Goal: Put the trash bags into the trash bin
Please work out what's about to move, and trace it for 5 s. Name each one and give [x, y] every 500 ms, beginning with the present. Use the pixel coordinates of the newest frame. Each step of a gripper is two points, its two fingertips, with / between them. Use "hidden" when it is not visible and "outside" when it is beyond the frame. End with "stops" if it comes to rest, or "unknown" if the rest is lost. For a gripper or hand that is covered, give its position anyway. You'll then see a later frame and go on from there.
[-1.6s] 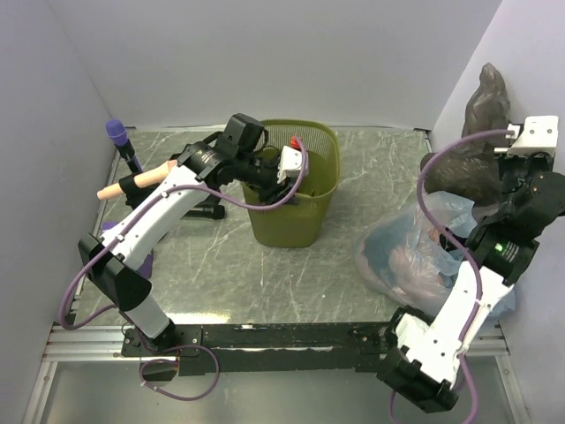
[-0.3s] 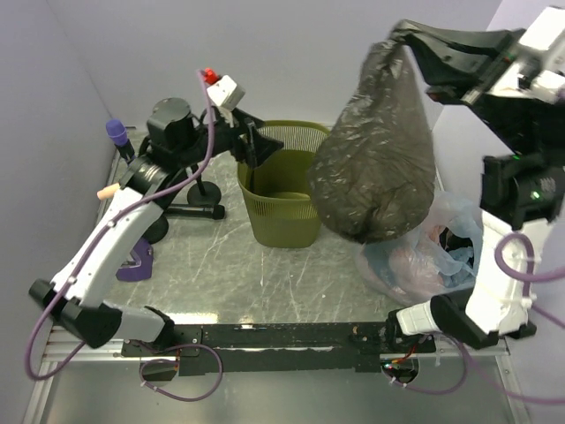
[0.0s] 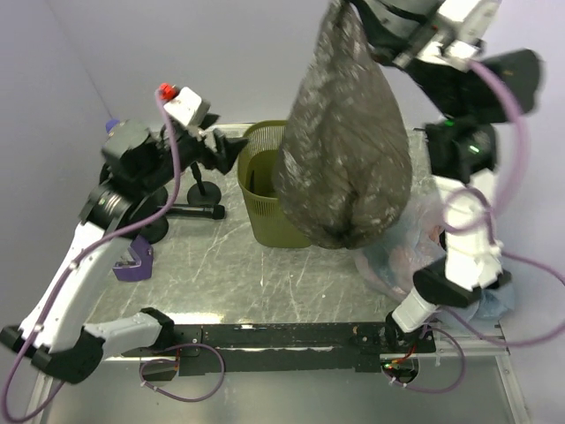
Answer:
black trash bag: [344, 146] [324, 133] [304, 121] [291, 118] [306, 153] [299, 165] [300, 167] [300, 164] [299, 157] [298, 147] [297, 139]
robot's left gripper: [219, 117]/[247, 138] [164, 113]/[200, 125] [173, 109]/[206, 122] [225, 138]/[244, 151] [244, 137]/[262, 151] [265, 122]/[278, 132] [281, 129]/[299, 133] [287, 142]/[287, 142] [286, 105]/[286, 105] [284, 90]/[284, 90] [266, 88]/[266, 88]
robot's right gripper: outside outside [298, 66]/[298, 66] [347, 106]/[347, 106] [328, 140]/[328, 140] [320, 191]/[320, 191] [310, 204]/[310, 204] [310, 206]/[313, 196] [349, 109]/[368, 100] [339, 110]/[361, 104] [355, 114]/[355, 114]

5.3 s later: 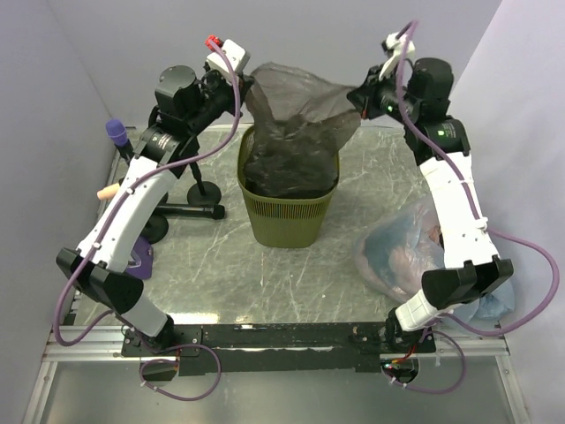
black trash bag: [296, 132] [289, 150] [289, 147] [285, 149] [287, 149] [285, 160] [284, 163] stops
robot's left gripper: [253, 79]/[253, 79] [243, 112]/[243, 112] [235, 102]/[235, 102] [242, 121]/[242, 121] [237, 141]/[237, 141] [223, 152]/[225, 152] [184, 143]/[205, 162] [194, 123]/[210, 150] [219, 141]/[228, 170] [234, 148]/[238, 163] [232, 154]/[232, 154]
robot's right gripper: [348, 95]/[348, 95] [331, 121]/[331, 121] [336, 118]/[336, 118] [326, 129]/[326, 129] [333, 151]/[333, 151] [343, 157]/[346, 157] [358, 134]/[370, 128] [311, 129]/[319, 108] [303, 136]/[308, 115] [295, 142]/[297, 126] [294, 144]/[295, 122]

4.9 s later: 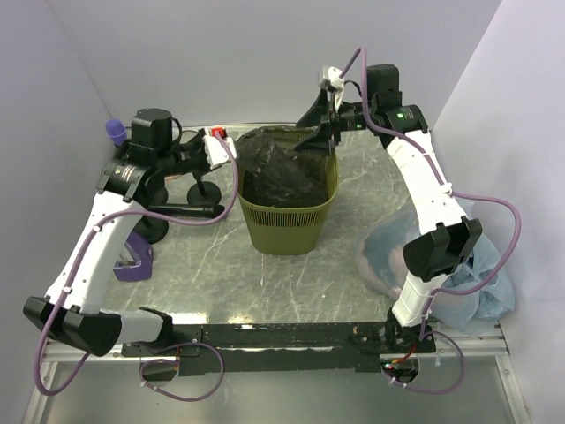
black trash bag: [283, 168] [283, 167] [283, 166] [281, 166] [279, 174] [279, 181] stops
robot's left gripper: [232, 154]/[232, 154] [230, 148]/[230, 148] [229, 149]/[229, 149] [227, 153]/[227, 153] [231, 187]/[231, 187] [232, 219]/[232, 219] [233, 218]/[233, 221] [227, 216]/[229, 241] [223, 130]/[239, 151] [266, 114]/[277, 137] [273, 130]/[273, 130]
robot's right gripper: [294, 148]/[296, 126] [287, 153]/[286, 131] [284, 149]/[284, 127] [289, 146]/[289, 146] [321, 193]/[321, 193] [326, 218]/[326, 218] [331, 221]/[331, 221] [342, 230]/[346, 220] [330, 208]/[339, 193] [335, 207]/[345, 193] [344, 199]/[344, 199]

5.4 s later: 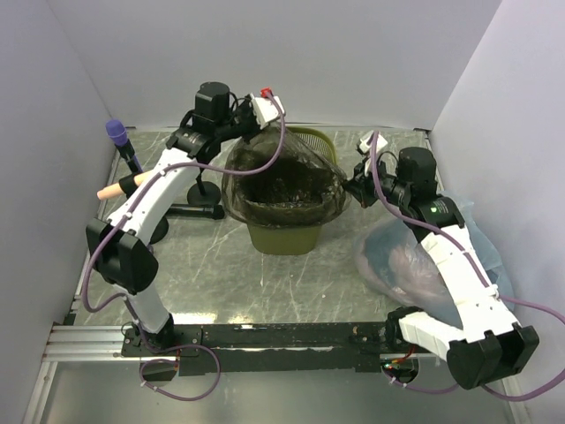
black trash bag: [283, 179] [290, 165] [295, 162] [291, 162] [288, 168] [285, 174] [283, 174] [286, 175] [289, 176] stops
robot's left gripper: [271, 119]/[271, 119] [270, 100]/[270, 100] [276, 110]/[276, 110] [292, 114]/[292, 114] [292, 119]/[292, 119] [281, 119]/[281, 119] [268, 119]/[268, 119] [264, 159]/[264, 159] [249, 145]/[257, 146] [205, 130]/[227, 150] [218, 179]/[232, 206]
robot's right gripper: [343, 185]/[343, 185] [344, 155]/[344, 155] [338, 155]/[338, 155] [332, 157]/[332, 157] [330, 185]/[330, 185] [332, 191]/[332, 191] [334, 189]/[334, 189] [334, 195]/[334, 195] [335, 195]/[343, 192] [346, 209]/[359, 192] [331, 232]/[338, 209]

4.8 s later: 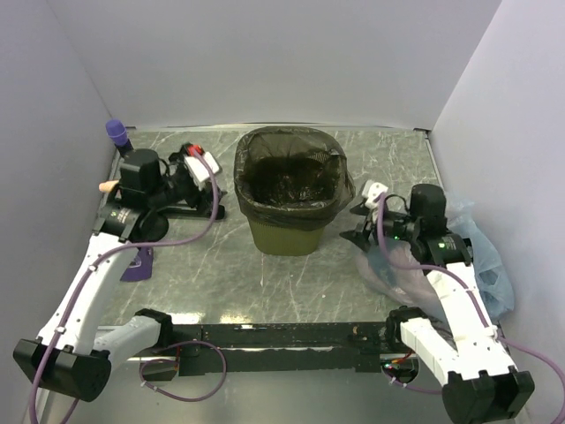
robot's left gripper: [209, 165]/[226, 191] [237, 184]/[248, 211] [247, 208]/[248, 212] [240, 215]/[242, 221] [236, 220]/[236, 220] [239, 205]/[249, 222] [243, 201]/[253, 219] [245, 193]/[255, 211] stops
robot's right gripper: [339, 233]/[349, 211] [326, 226]/[332, 207] [331, 221]/[331, 221] [331, 227]/[333, 223] [342, 204]/[351, 192] [350, 152]/[362, 145] [350, 129]/[360, 130] [337, 142]/[343, 145] [337, 160]/[343, 164] [361, 171]/[366, 173] [347, 171]/[350, 170]

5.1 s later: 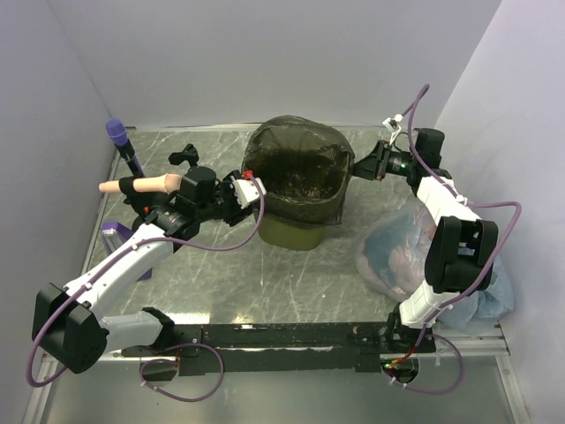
robot's left gripper: [244, 190]/[252, 208] [244, 191]/[252, 208] [241, 193]/[249, 210] [221, 173]/[237, 195] [235, 115]/[254, 126] [230, 151]/[247, 158] [258, 179]/[271, 191] [207, 135]/[223, 143] [234, 145]/[243, 142] [232, 135]/[242, 133] [240, 142]/[244, 141]
robot's right gripper: [345, 170]/[346, 169] [343, 177]/[343, 177] [346, 190]/[346, 190] [353, 166]/[365, 163] [349, 173]/[369, 165] [341, 187]/[360, 177] [346, 142]/[369, 133] [370, 136]/[396, 132] [365, 153]/[391, 149] [364, 157]/[389, 153] [366, 158]/[391, 154]

